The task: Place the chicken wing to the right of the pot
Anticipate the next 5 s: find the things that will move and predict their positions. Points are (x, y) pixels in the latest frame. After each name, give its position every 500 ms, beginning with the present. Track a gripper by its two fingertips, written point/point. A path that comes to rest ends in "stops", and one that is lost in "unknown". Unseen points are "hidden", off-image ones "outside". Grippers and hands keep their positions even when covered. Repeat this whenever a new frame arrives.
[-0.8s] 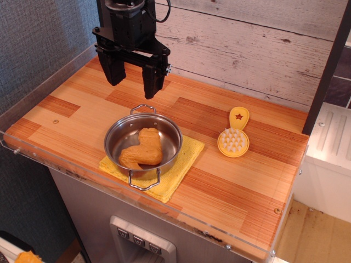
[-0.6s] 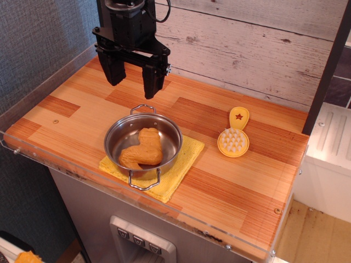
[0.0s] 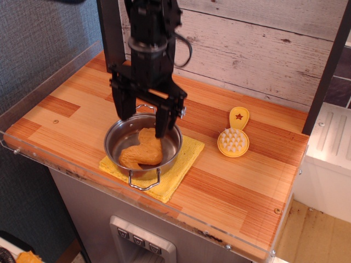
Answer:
orange chicken wing: (143, 150) (143, 150) (143, 150) (143, 150) (139, 149) (136, 147) (162, 142) (206, 162) (215, 188) (215, 198) (216, 198)
black robot gripper: (126, 118)/(161, 136) (123, 134)/(157, 153) (125, 133)/(159, 150) (127, 133)/(161, 148) (129, 138)/(160, 152) (132, 142)/(159, 154) (159, 132)/(188, 147) (203, 151)/(232, 171) (212, 171)/(245, 191) (206, 168)/(244, 188) (200, 158)/(242, 179)

